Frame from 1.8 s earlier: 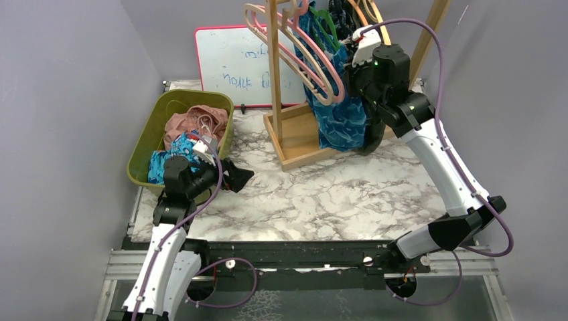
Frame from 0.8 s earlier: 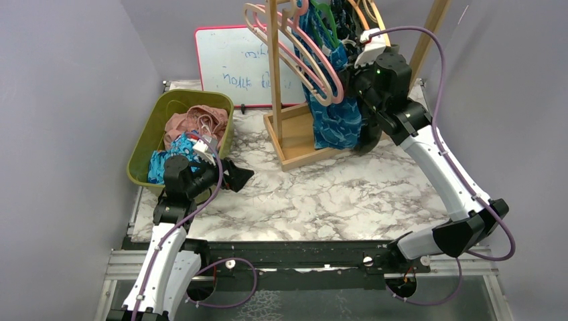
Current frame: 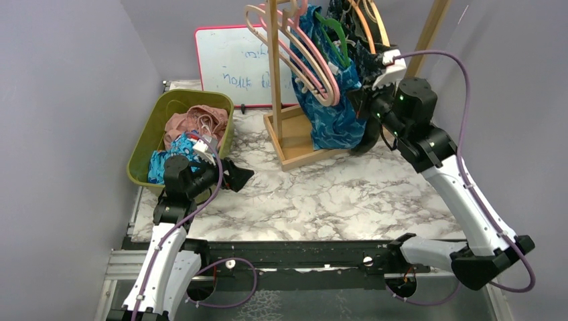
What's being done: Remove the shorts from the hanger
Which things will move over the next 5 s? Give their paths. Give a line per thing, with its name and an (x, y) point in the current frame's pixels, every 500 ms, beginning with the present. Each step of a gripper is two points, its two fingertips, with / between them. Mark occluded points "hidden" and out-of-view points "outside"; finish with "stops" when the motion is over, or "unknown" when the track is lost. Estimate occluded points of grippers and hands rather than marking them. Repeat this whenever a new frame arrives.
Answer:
blue patterned shorts: (328, 87) (327, 140) (320, 161) (311, 174) (308, 183) (310, 186) stops
green hanger: (334, 41) (337, 114) (319, 166) (308, 170) (302, 174) (303, 176) (303, 177) stops
robot's left gripper: (235, 163)/(253, 170) (233, 162)/(252, 170) (227, 164)/(247, 170) (216, 162)/(239, 167) (209, 161)/(233, 164) (239, 167)/(255, 174) (268, 184)/(281, 189) (272, 172)/(276, 173) (259, 166)/(259, 166) (251, 156)/(251, 156) (249, 158)/(249, 158)
robot's right gripper: (348, 92)/(348, 92) (351, 159)/(351, 159) (345, 205)/(345, 205) (347, 218)/(347, 218) (337, 210)/(337, 210) (336, 211)/(336, 211) (336, 212)/(336, 212) (338, 213)/(338, 213) (339, 217)/(339, 217) (348, 222)/(348, 221) (351, 227)/(351, 227)

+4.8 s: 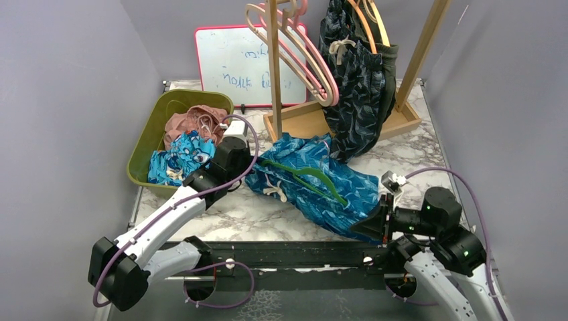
green hanger: (307, 180) (307, 174) (305, 170) (299, 174) (297, 176) (297, 178) (297, 178) (293, 177) (288, 175) (282, 172) (277, 171)
robot's left gripper: (249, 158)/(249, 158) (253, 165)/(253, 165) (259, 178)/(260, 178) (264, 182)/(277, 184) (283, 159)/(305, 168) (309, 153)/(322, 160) (310, 157)/(317, 160) (313, 160)/(313, 160) (307, 155)/(307, 155) (305, 149)/(305, 149) (297, 144)/(297, 144)
robot's right gripper: (350, 227)/(350, 227) (352, 226)/(353, 226) (348, 212)/(348, 212) (336, 210)/(336, 210) (335, 214)/(335, 213) (336, 215)/(336, 215) (336, 216)/(336, 216) (335, 217)/(336, 216) (337, 211)/(339, 209) (342, 202)/(343, 201) (340, 204)/(343, 203)

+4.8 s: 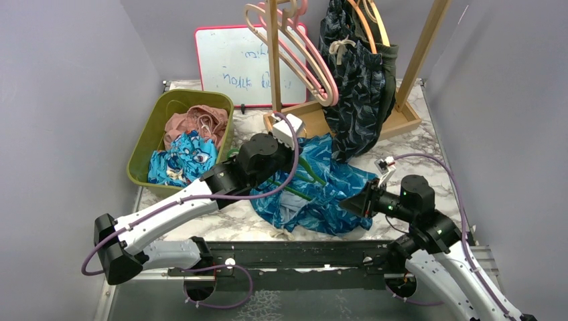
green hanger: (280, 171) (272, 170) (264, 168) (255, 164) (242, 161) (270, 183) (288, 192) (297, 191) (306, 190) (322, 179) (341, 157)
robot's left gripper: (300, 147)/(300, 147) (291, 142)/(291, 142) (284, 141)/(284, 141) (271, 134)/(271, 134) (242, 130)/(242, 130) (280, 158)/(280, 158) (296, 163)/(296, 163) (297, 159)/(297, 159) (294, 157)/(301, 161) (284, 158)/(304, 168) (253, 166)/(278, 176)
robot's right gripper: (340, 202)/(343, 201) (342, 202)/(342, 202) (340, 200)/(341, 200) (338, 207)/(339, 207) (338, 203)/(338, 203) (334, 199)/(344, 196) (341, 209)/(349, 200) (341, 220)/(343, 214) (348, 212)/(348, 212) (362, 202)/(362, 202) (375, 182)/(375, 182)

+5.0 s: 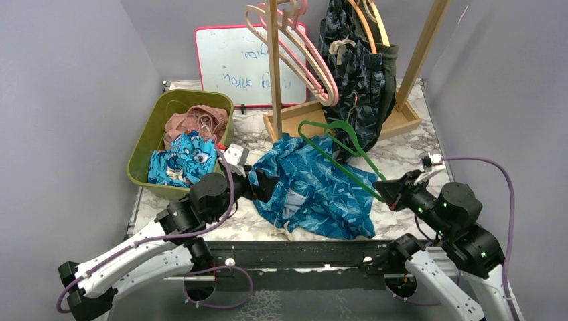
green hanger: (343, 155) (338, 132) (347, 99) (343, 63) (331, 46) (324, 44) (318, 42) (317, 42) (320, 45) (328, 55) (326, 54)
robot's left gripper: (252, 166)/(277, 177) (243, 170)/(268, 181) (231, 172)/(257, 181) (236, 175)/(262, 185) (235, 175)/(261, 184) (233, 175)/(259, 183) (233, 175)/(259, 182) (237, 176)/(262, 183) (286, 192)/(306, 209) (298, 179)/(317, 197) (298, 182)/(313, 196)
robot's right gripper: (375, 181)/(375, 181) (370, 157)/(371, 157) (374, 126)/(374, 126) (370, 95)/(371, 95) (354, 76)/(355, 76) (350, 85)/(351, 84) (350, 104)/(363, 100) (346, 173)/(361, 172) (347, 191)/(360, 194) stops

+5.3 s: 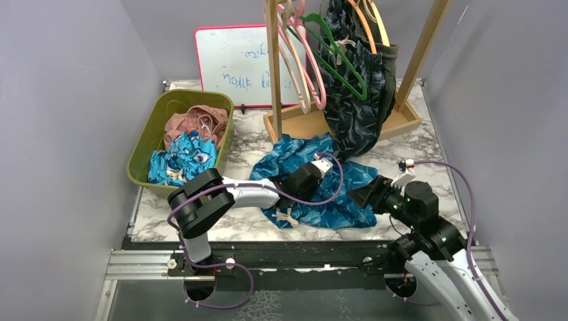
blue patterned shorts: (312, 184) (298, 177) (292, 185) (296, 200) (298, 203) (287, 193) (261, 173) (235, 153) (212, 145) (191, 138) (190, 139)
robot's left gripper: (309, 190)/(310, 191) (287, 171)/(287, 171) (273, 168)/(273, 168) (304, 195)/(306, 197) (293, 189)/(312, 205) (303, 195)/(304, 196) (280, 176)/(282, 177) (233, 139)/(236, 140) (177, 102)/(180, 103) (190, 120)/(192, 120) (175, 113)/(201, 109)

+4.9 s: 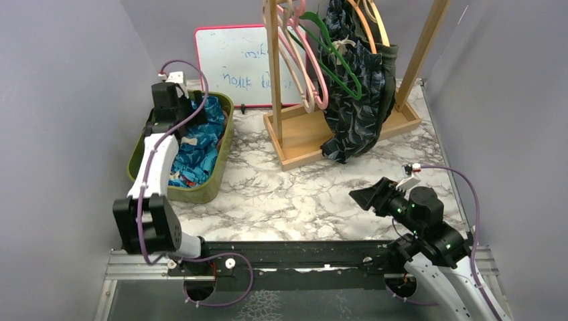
robot's left gripper: (179, 117)/(203, 113) (193, 127)/(217, 125) (239, 155)/(257, 163) (246, 167)/(266, 177) (241, 170)/(262, 177) stops
robot's right gripper: (351, 192)/(364, 195) (351, 192)/(364, 195) (359, 170)/(375, 172) (369, 112)/(389, 115) (374, 75)/(394, 75) (366, 77)/(384, 77) (368, 71)/(382, 70) (362, 72)/(374, 70) (360, 68)/(364, 68) stops

